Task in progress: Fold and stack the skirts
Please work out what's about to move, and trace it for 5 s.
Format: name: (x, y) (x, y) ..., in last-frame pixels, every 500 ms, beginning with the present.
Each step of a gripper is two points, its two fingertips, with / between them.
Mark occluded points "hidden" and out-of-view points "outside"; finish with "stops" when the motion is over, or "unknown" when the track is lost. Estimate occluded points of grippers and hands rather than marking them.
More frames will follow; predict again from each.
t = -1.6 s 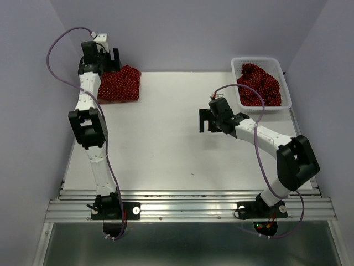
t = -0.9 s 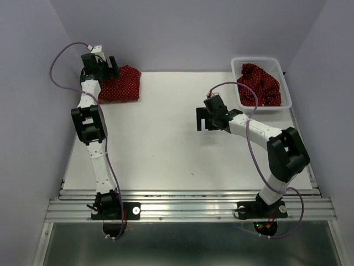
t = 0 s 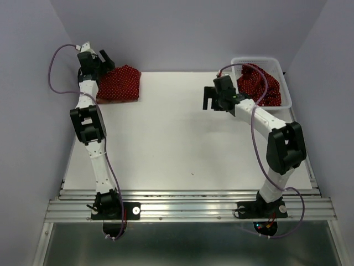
red polka-dot skirt with white lining: (258, 87) (258, 87) (255, 78) (216, 58) (175, 130) (175, 130) (176, 130) (170, 108) (165, 97) (177, 134) (178, 137)
robot's left gripper: (100, 69)/(112, 63) (77, 48)/(93, 38) (96, 82)/(113, 72) (96, 94)/(113, 84) (109, 121)/(122, 108) (123, 154)/(136, 143) (138, 141)/(138, 140) (128, 97)/(128, 97) (75, 74)/(75, 74) (123, 86)/(128, 82) (133, 131)/(149, 123)
robot's right gripper: (207, 105)/(224, 106) (254, 76)/(270, 82) (261, 83)/(261, 83) (227, 45)/(227, 45) (227, 106)/(244, 109) (213, 118)/(229, 120) (206, 121)/(210, 121) (215, 88)/(215, 88) (255, 72)/(255, 72) (212, 89)/(219, 90) (209, 127)/(225, 127)

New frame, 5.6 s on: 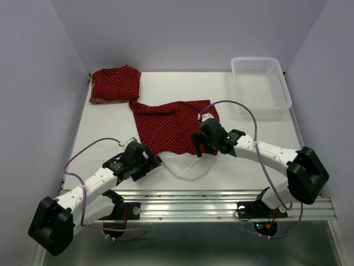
red polka-dot skirt with white lining: (178, 136) (178, 136) (177, 136) (173, 130) (175, 129) (178, 128) (174, 132) (173, 134) (169, 138) stops
robot's left gripper: (145, 173)/(160, 164) (147, 164)/(155, 159) (149, 160)/(149, 160) (146, 152)/(146, 152) (146, 132)/(146, 132) (153, 124)/(153, 124) (158, 126)/(158, 126) (159, 128)/(159, 128) (156, 128)/(156, 128) (154, 131)/(154, 131) (152, 131)/(152, 131)
robot's right gripper: (198, 151)/(215, 144) (202, 153)/(218, 145) (206, 155)/(217, 149) (208, 132)/(210, 132) (214, 99)/(215, 99) (203, 111)/(213, 110) (205, 117)/(223, 115) (192, 128)/(196, 127) (164, 155)/(166, 153) (160, 143)/(173, 133) (191, 126)/(208, 124)

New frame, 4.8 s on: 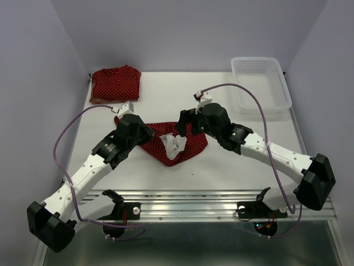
red polka-dot skirt with white lining: (168, 140) (168, 140) (169, 141) (169, 141) (169, 141) (169, 141) (169, 141) (161, 128) (156, 116) (170, 124) (190, 123)
robot's left gripper: (153, 131)/(153, 131) (152, 132)/(152, 132) (151, 133)/(151, 133) (150, 134)/(150, 134) (149, 135)/(149, 135) (149, 135)/(149, 135) (148, 137)/(148, 137) (144, 135)/(144, 135) (109, 90)/(109, 90) (145, 93)/(145, 93) (143, 107)/(143, 107)
robot's right gripper: (176, 125)/(193, 119) (182, 143)/(198, 138) (164, 154)/(179, 147) (166, 141)/(181, 133) (186, 129)/(202, 127) (178, 144)/(192, 140) (177, 145)/(180, 143) (186, 128)/(186, 128) (223, 79)/(223, 79) (198, 100)/(198, 100) (232, 95)/(232, 95)

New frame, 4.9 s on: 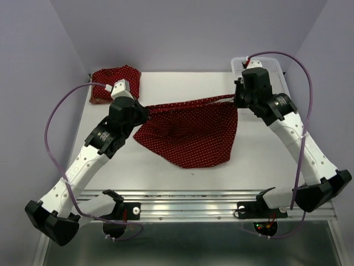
red polka-dot skirt with white lining: (191, 131) (185, 92) (183, 59) (190, 63) (187, 66) (185, 69) (186, 121) (187, 122) (187, 117) (186, 115) (185, 113)
robot's left gripper: (146, 109)/(146, 109) (136, 88)/(136, 88) (136, 41)/(136, 41) (127, 59)/(127, 59) (137, 41)/(137, 41) (137, 70)/(137, 70) (147, 140)/(147, 140) (146, 128)/(146, 128) (148, 102)/(148, 102) (153, 98)/(153, 98) (143, 95)/(157, 89)
robot's right gripper: (235, 97)/(235, 97) (221, 83)/(221, 83) (247, 38)/(247, 38) (261, 54)/(261, 54) (242, 44)/(242, 44) (239, 71)/(239, 71) (232, 139)/(232, 139) (232, 126)/(232, 126) (228, 105)/(228, 105) (224, 104)/(224, 104) (217, 97)/(224, 97)

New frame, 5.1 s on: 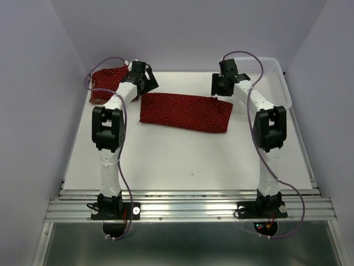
red polka-dot skirt with white lining: (185, 112) (185, 112) (185, 115) (184, 124) (182, 133) (182, 137) (182, 136) (186, 135) (190, 134) (191, 134) (186, 136)
robot's left gripper: (141, 94)/(156, 87) (151, 100)/(166, 94) (154, 119)/(168, 114) (150, 150)/(165, 144) (150, 135)/(166, 130) (176, 146)/(191, 145) (181, 149)/(195, 148) (166, 138)/(182, 136) (153, 145)/(167, 141) (165, 146)/(170, 144) (169, 145)/(170, 145)
robot's right gripper: (212, 94)/(222, 95) (199, 109)/(214, 109) (201, 123)/(216, 125) (212, 147)/(227, 149) (213, 132)/(230, 133) (213, 138)/(230, 138) (219, 138)/(220, 138) (233, 123)/(233, 123) (230, 113)/(230, 113) (210, 114)/(210, 114) (183, 127)/(183, 127)

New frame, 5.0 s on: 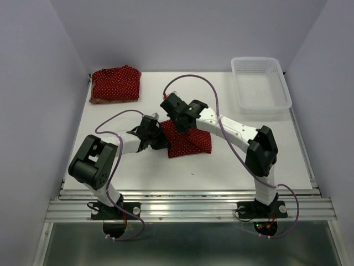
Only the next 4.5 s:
robot's left gripper: (169, 145)/(170, 145) (168, 145)/(171, 144) (144, 153)/(159, 146) (141, 151)/(157, 144) (142, 151)/(157, 144) (142, 150)/(158, 143) (143, 152)/(159, 145) (147, 149)/(161, 142) (160, 136)/(173, 129) (165, 154)/(166, 154)
robot's right gripper: (184, 127)/(184, 127) (170, 141)/(174, 138) (162, 141)/(177, 131) (186, 126)/(203, 123) (189, 130)/(197, 130) (180, 121)/(181, 121) (152, 118)/(157, 115) (151, 119)/(165, 112) (189, 125)/(206, 122) (194, 143)/(211, 140)

